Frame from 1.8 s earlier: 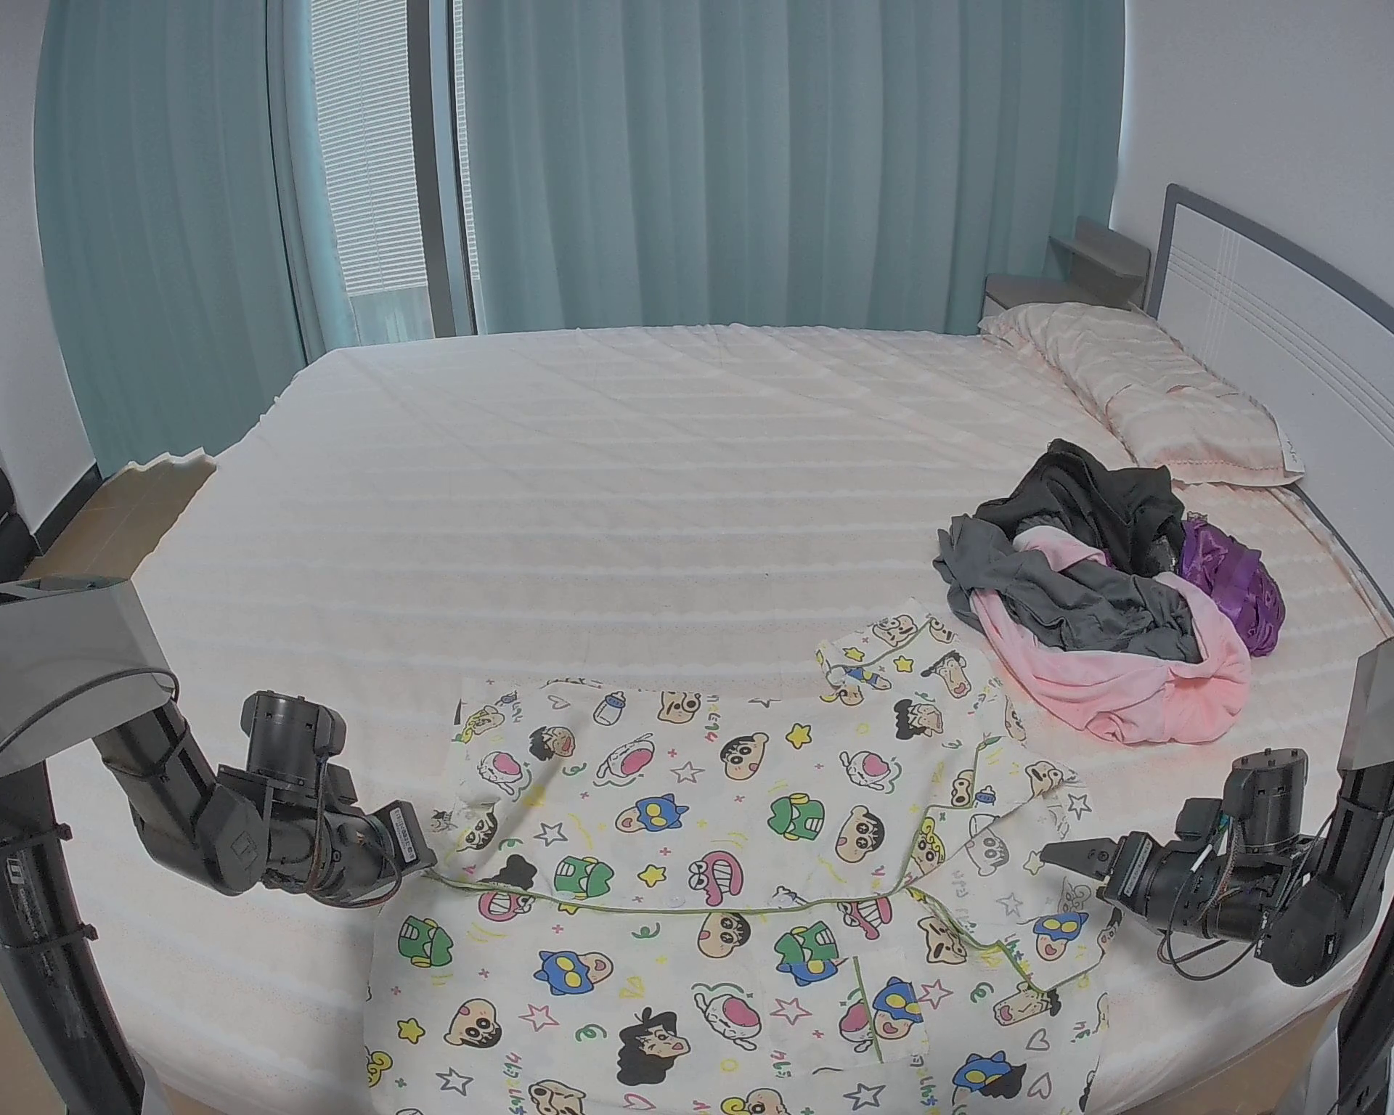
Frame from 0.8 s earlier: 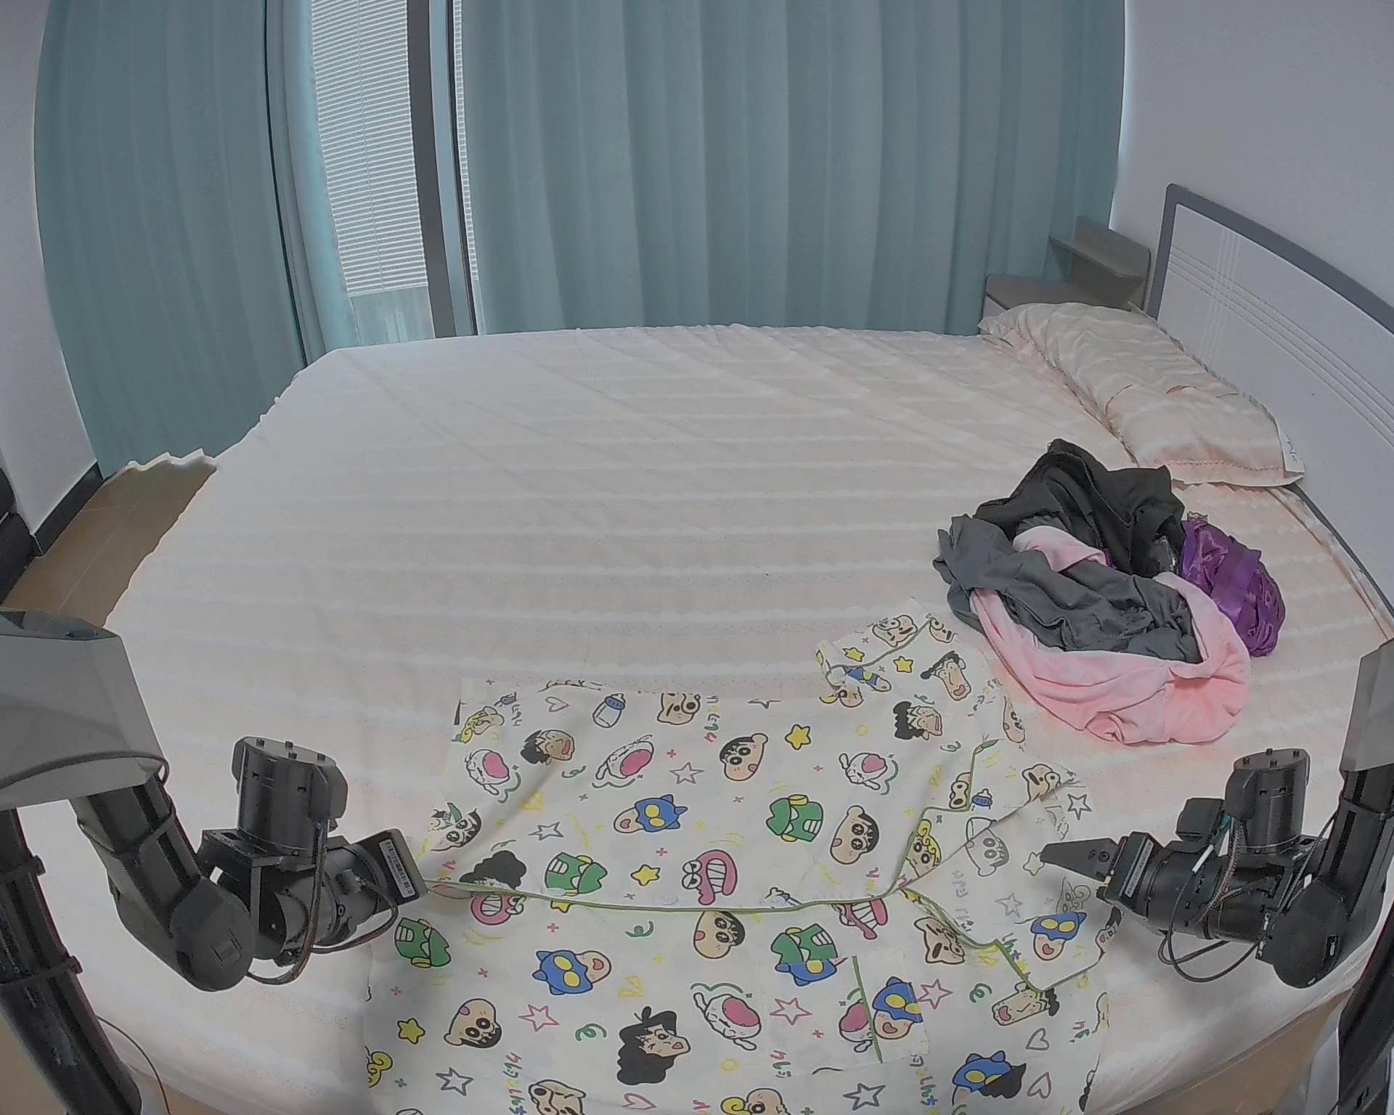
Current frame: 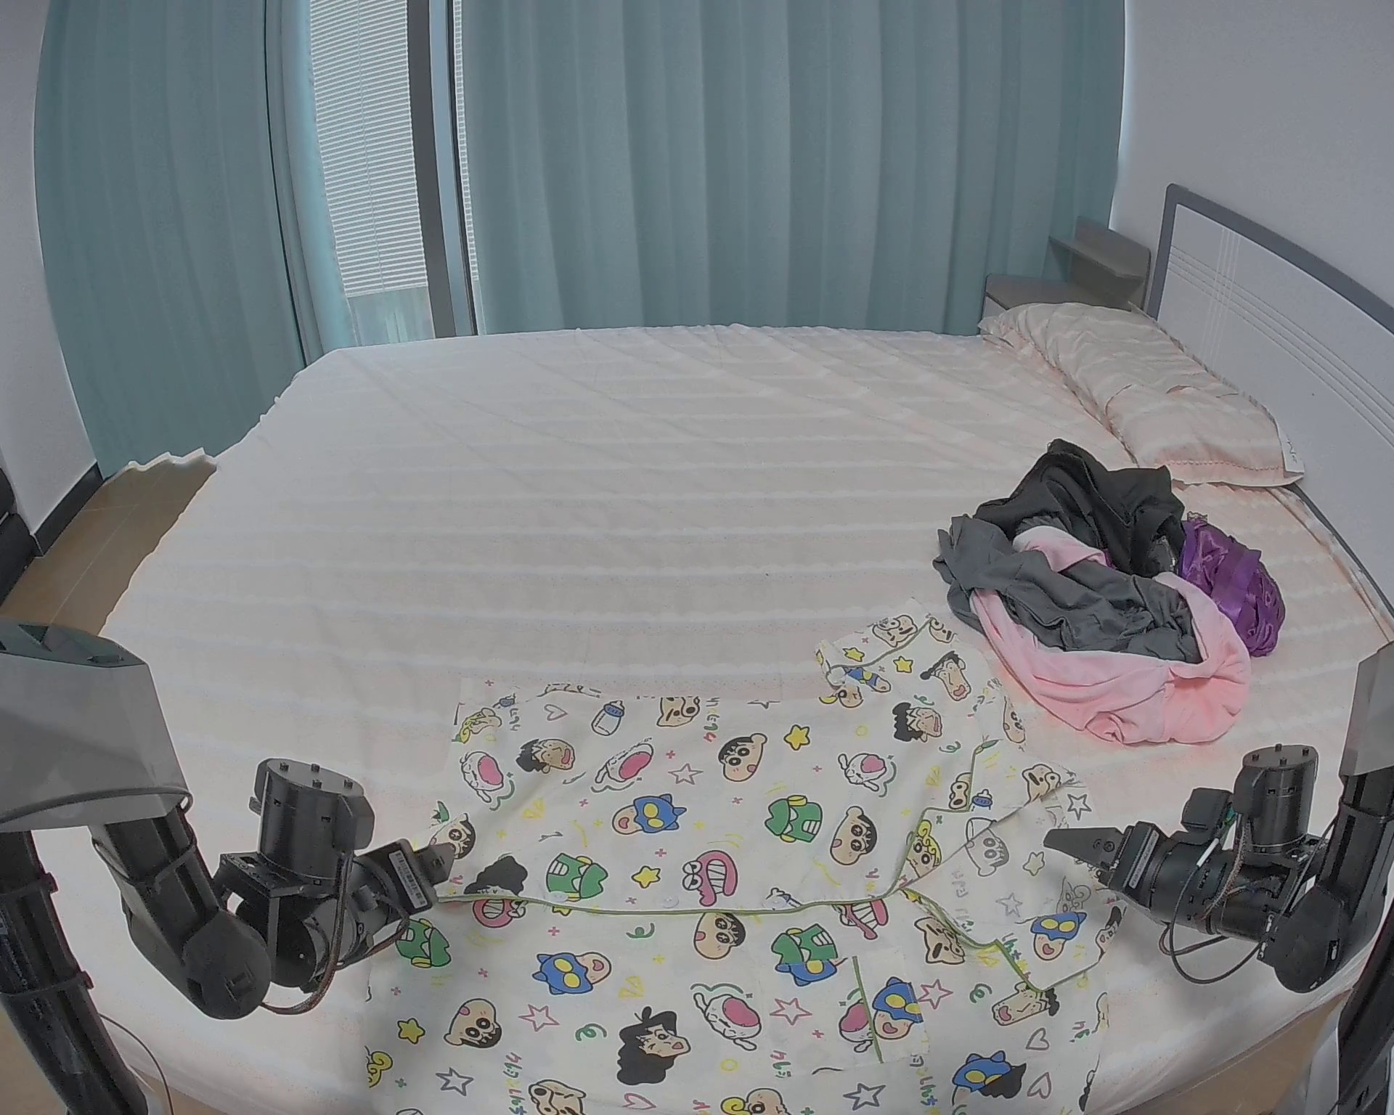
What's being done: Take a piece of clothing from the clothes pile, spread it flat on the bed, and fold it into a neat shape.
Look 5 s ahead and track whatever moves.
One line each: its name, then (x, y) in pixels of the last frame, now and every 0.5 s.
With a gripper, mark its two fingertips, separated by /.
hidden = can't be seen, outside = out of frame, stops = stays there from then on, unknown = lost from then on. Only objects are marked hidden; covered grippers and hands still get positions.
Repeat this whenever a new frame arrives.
cartoon-print pajama shirt: (747, 904) (747, 904) (747, 904) (747, 904) (745, 901) (742, 896) (740, 895) (740, 895) (743, 873) (754, 817) (756, 797)
robot's left gripper: (356, 884)/(446, 850) (390, 746)/(467, 696) (427, 696)/(495, 655) (445, 708)/(503, 672) (454, 674)/(457, 671) (449, 640)/(453, 638) (438, 642)/(461, 627) (397, 683)/(458, 639) (370, 805)/(436, 755) (357, 955)/(428, 910) (384, 947)/(458, 894)
robot's right gripper: (1051, 837)/(1103, 875) (1049, 838)/(1102, 877) (1043, 844)/(1096, 881) (1037, 849)/(1091, 885) (1035, 853)/(1089, 889) (1031, 856)/(1086, 891) (1029, 859)/(1085, 893) (1035, 851)/(1090, 886) (1056, 828)/(1110, 866) stops

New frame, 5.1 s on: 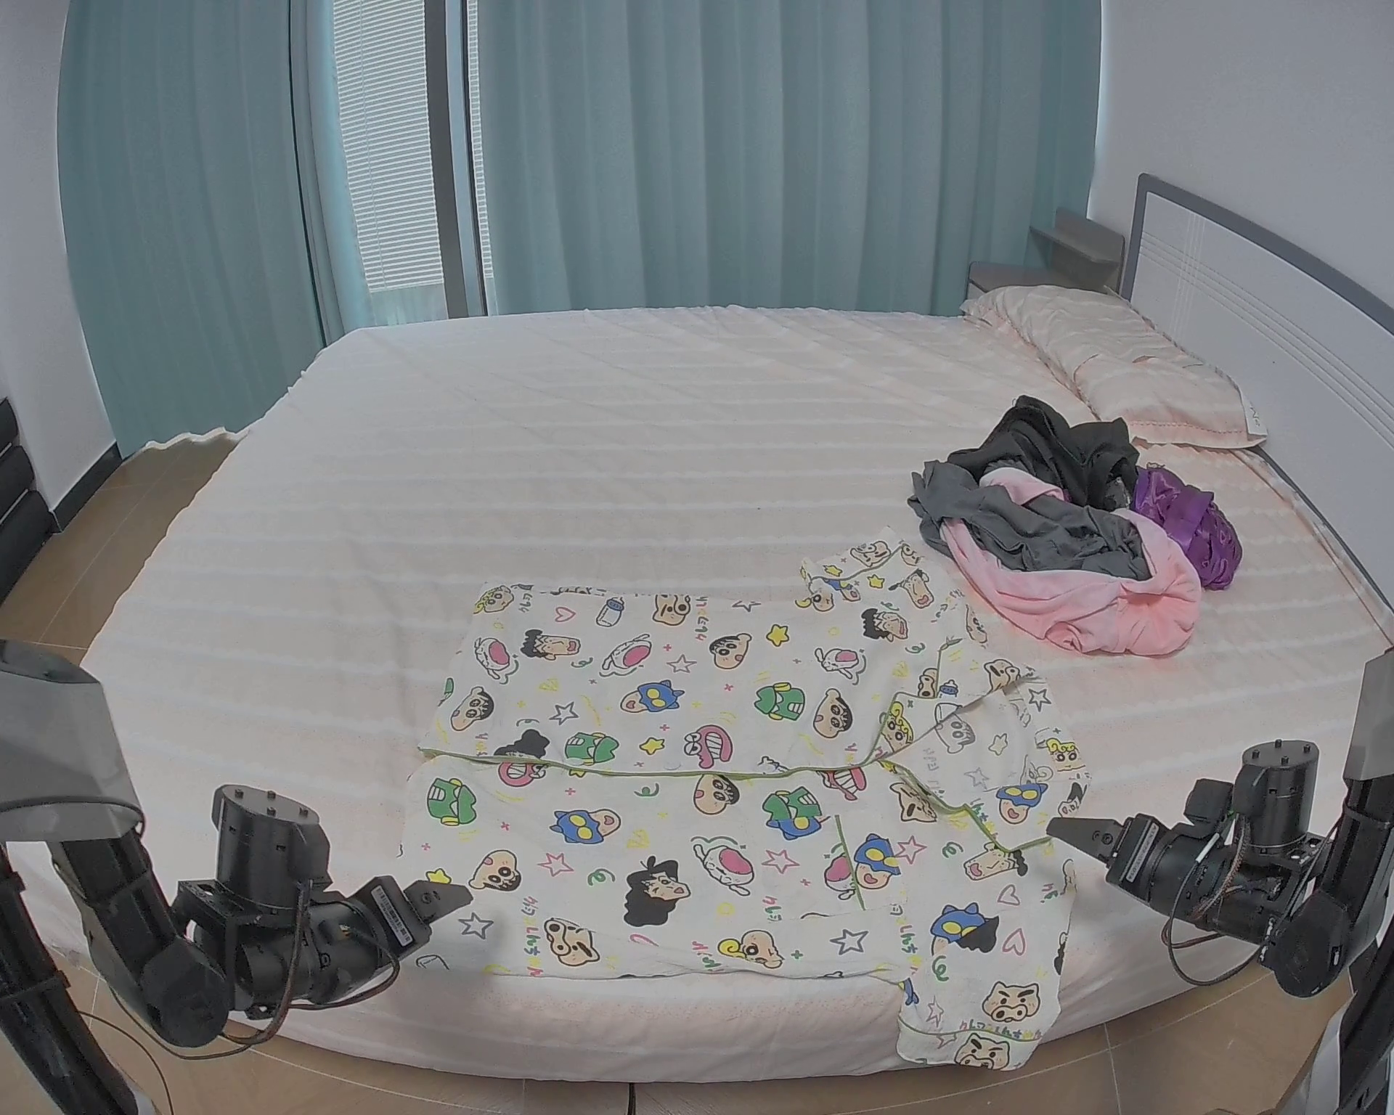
robot's left gripper: (389, 949)/(465, 897) (387, 996)/(468, 952) (380, 990)/(462, 946) (393, 957)/(469, 906) (416, 947)/(420, 944) (414, 931)/(418, 928) (414, 931)/(419, 928) (418, 919)/(422, 915) stops
robot's right gripper: (1054, 824)/(1111, 861) (1054, 823)/(1111, 860) (1054, 823)/(1111, 860) (1054, 823)/(1111, 859) (1049, 831)/(1108, 865) (1002, 858)/(1068, 885) (1026, 864)/(1031, 865) (1027, 793)/(1031, 794) (1008, 777)/(1072, 806) (1044, 873)/(1113, 879) (1015, 976)/(1086, 960)

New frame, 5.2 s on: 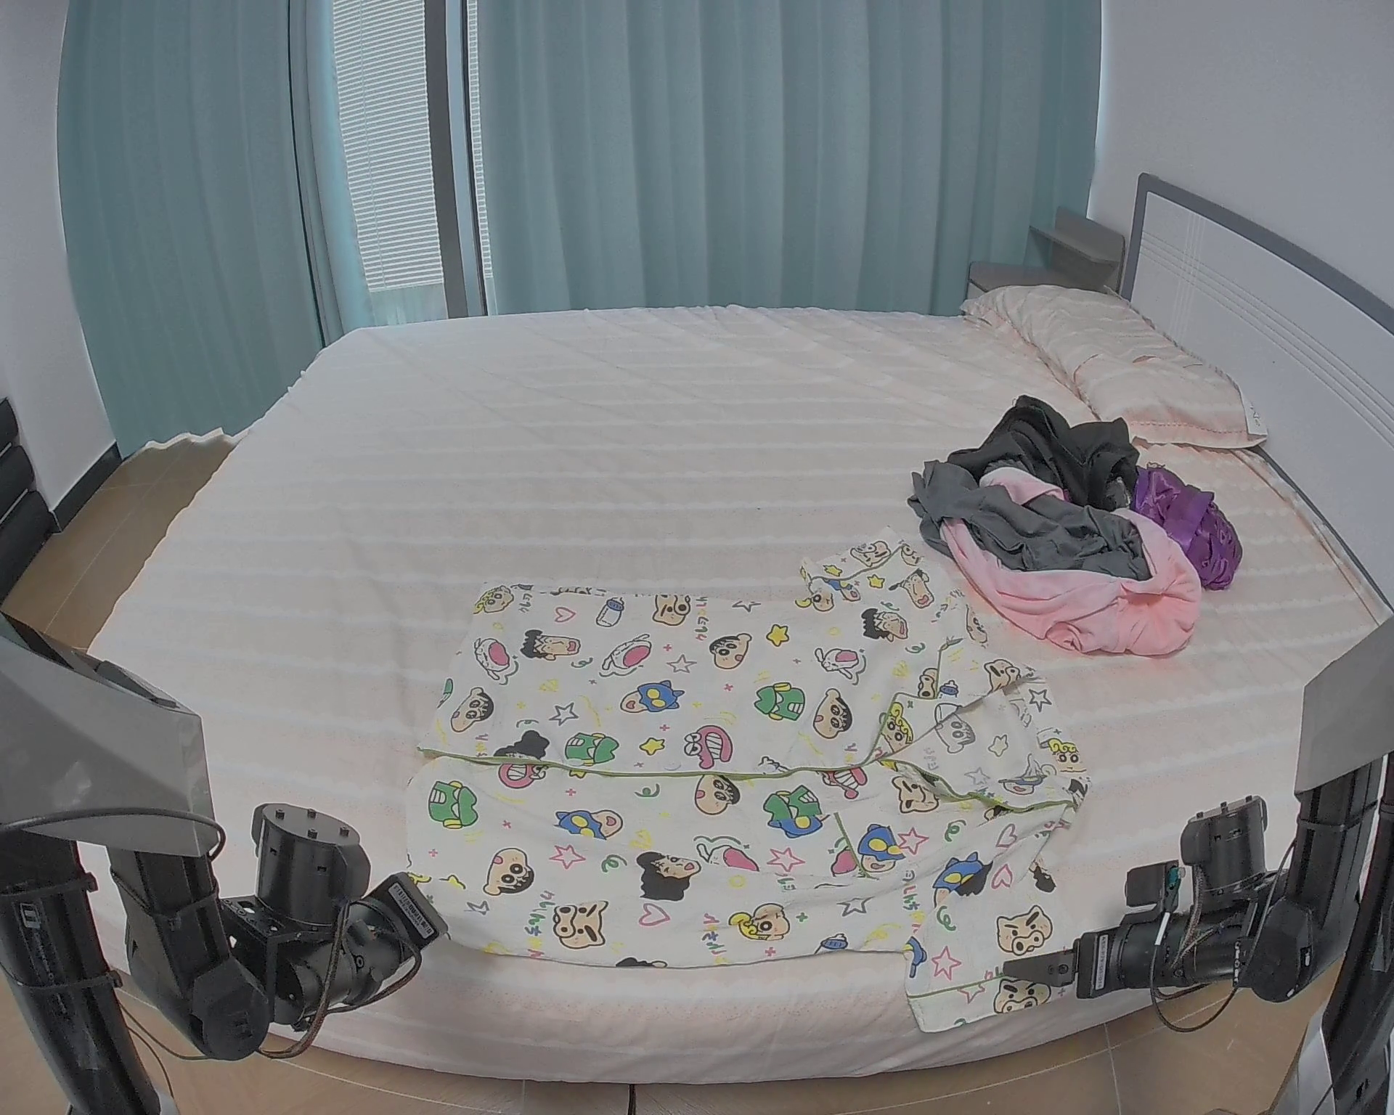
cartoon-print pajama shirt: (760, 782) (760, 782) (762, 794) (765, 807) (766, 822) (765, 850) (766, 854) (769, 852) (765, 826) (763, 808) (762, 795)
robot's left gripper: (427, 915)/(431, 911) (427, 914)/(431, 911) (421, 919)/(426, 916) (408, 962)/(413, 960) (422, 1024)/(428, 1023) (408, 1056)/(415, 1056) (403, 1061)/(410, 1061) (404, 1022)/(411, 1021) (418, 927)/(424, 925) (422, 875)/(427, 871) (434, 847)/(440, 843)
robot's right gripper: (1007, 966)/(1077, 950) (1007, 985)/(1055, 974) (1053, 1014)/(1057, 1013) (1091, 1024)/(1096, 1022) (1105, 1044)/(1110, 1042) (1115, 1067)/(1120, 1065) (1124, 1075)/(1129, 1072) (1138, 1020)/(1143, 1017) (1107, 923)/(1112, 921) (1077, 867)/(1082, 866) (1040, 811)/(1045, 812)

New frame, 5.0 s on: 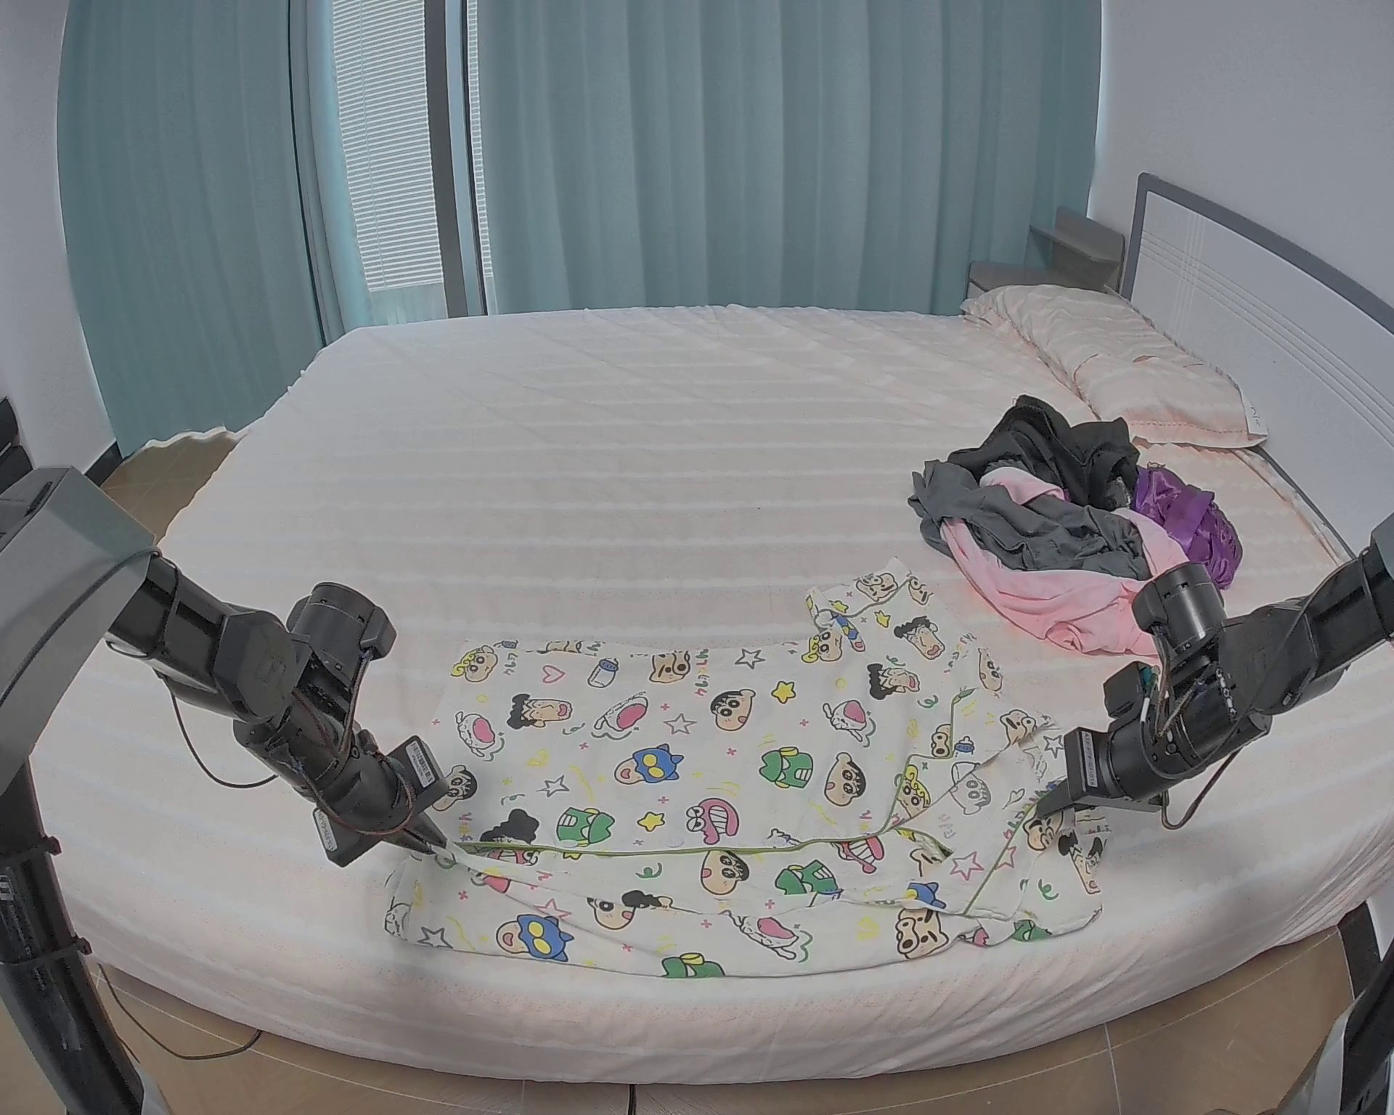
robot's left gripper: (434, 847)/(440, 843) (425, 814)/(429, 810) (427, 794)/(431, 789) (445, 796)/(450, 791) (445, 785)/(450, 780) (443, 796)/(453, 788) (397, 824)/(470, 755) (393, 833)/(458, 745) (398, 837)/(465, 749) (405, 849)/(473, 761) (407, 856)/(475, 769)
robot's right gripper: (1040, 811)/(1045, 812) (1032, 782)/(1037, 784) (1024, 762)/(1029, 764) (1039, 732)/(1044, 734) (1027, 733)/(1033, 736) (1007, 732)/(1017, 738) (990, 699)/(1060, 765) (970, 704)/(1042, 770) (991, 750)/(996, 754) (1018, 729)/(1022, 732) (1048, 726)/(1053, 729)

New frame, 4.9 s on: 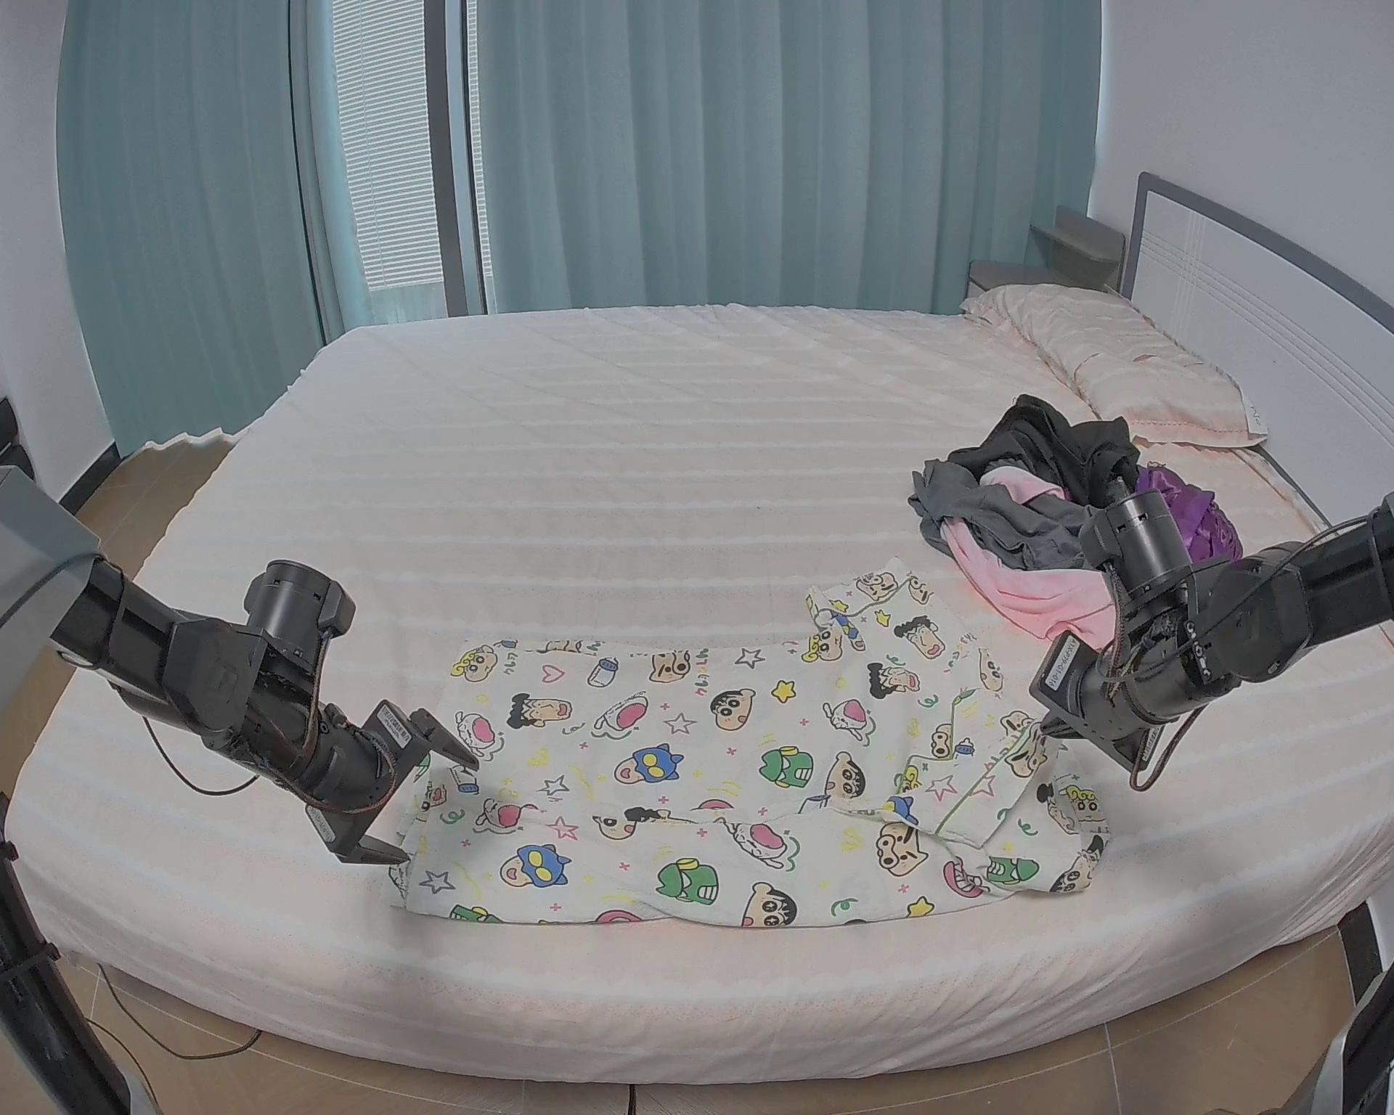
robot's left gripper: (406, 854)/(474, 767) (408, 860)/(476, 774) (411, 865)/(480, 780) (414, 869)/(484, 785) (414, 869)/(484, 785) (411, 866)/(480, 781) (409, 866)/(479, 781) (384, 856)/(467, 809) (390, 870)/(467, 852) (409, 902)/(414, 901) (377, 921)/(437, 913)
robot's right gripper: (1047, 726)/(1051, 730) (1057, 730)/(1062, 734) (1059, 816)/(1064, 819) (1028, 870)/(1107, 892) (959, 818)/(1063, 860) (914, 808)/(1008, 849) (924, 783)/(1008, 828) (959, 771)/(1045, 822) (972, 801)/(1059, 845) (962, 807)/(1049, 848) (960, 806)/(1047, 847)

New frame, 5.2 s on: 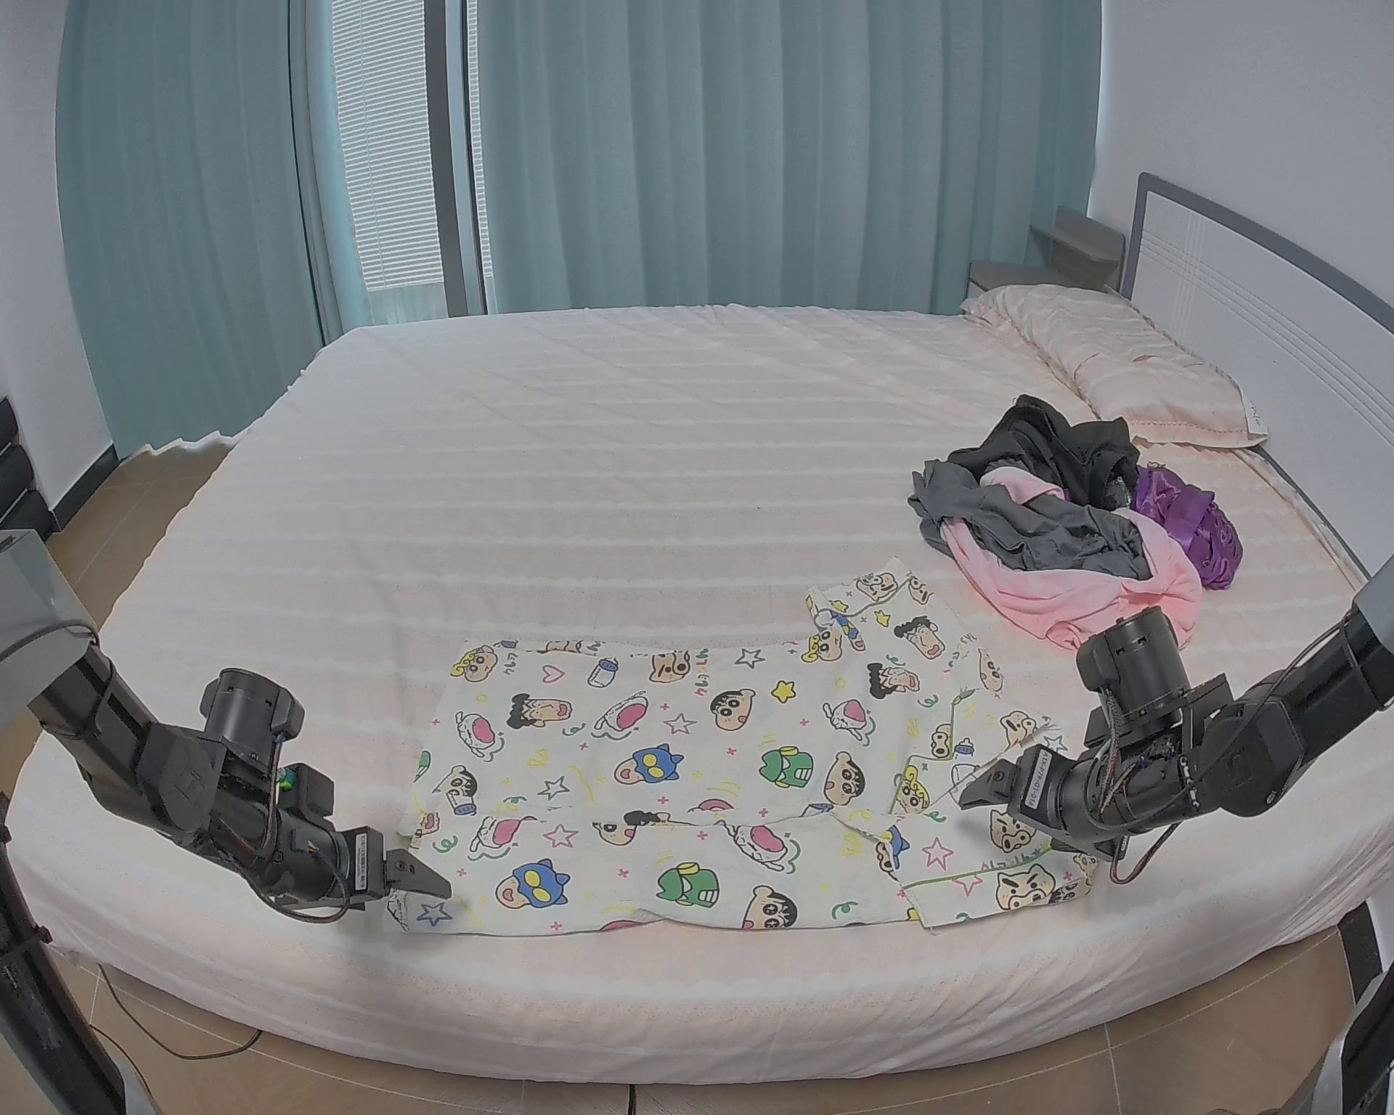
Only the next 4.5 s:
robot's left gripper: (362, 904)/(447, 892) (396, 828)/(475, 811) (423, 825)/(491, 811) (455, 830)/(460, 829) (452, 823)/(456, 822) (443, 824)/(448, 823) (418, 834)/(423, 834) (406, 821)/(411, 820) (446, 796)/(451, 794) (443, 800)/(475, 784)
robot's right gripper: (967, 799)/(1054, 841) (989, 791)/(1073, 827) (1004, 808)/(1077, 832) (1016, 783)/(1081, 804) (986, 800)/(1043, 821) (1018, 821)/(1021, 823) (1037, 794)/(1040, 795) (1042, 765)/(1044, 766) (1030, 748)/(1032, 749) (1002, 753)/(1023, 762)

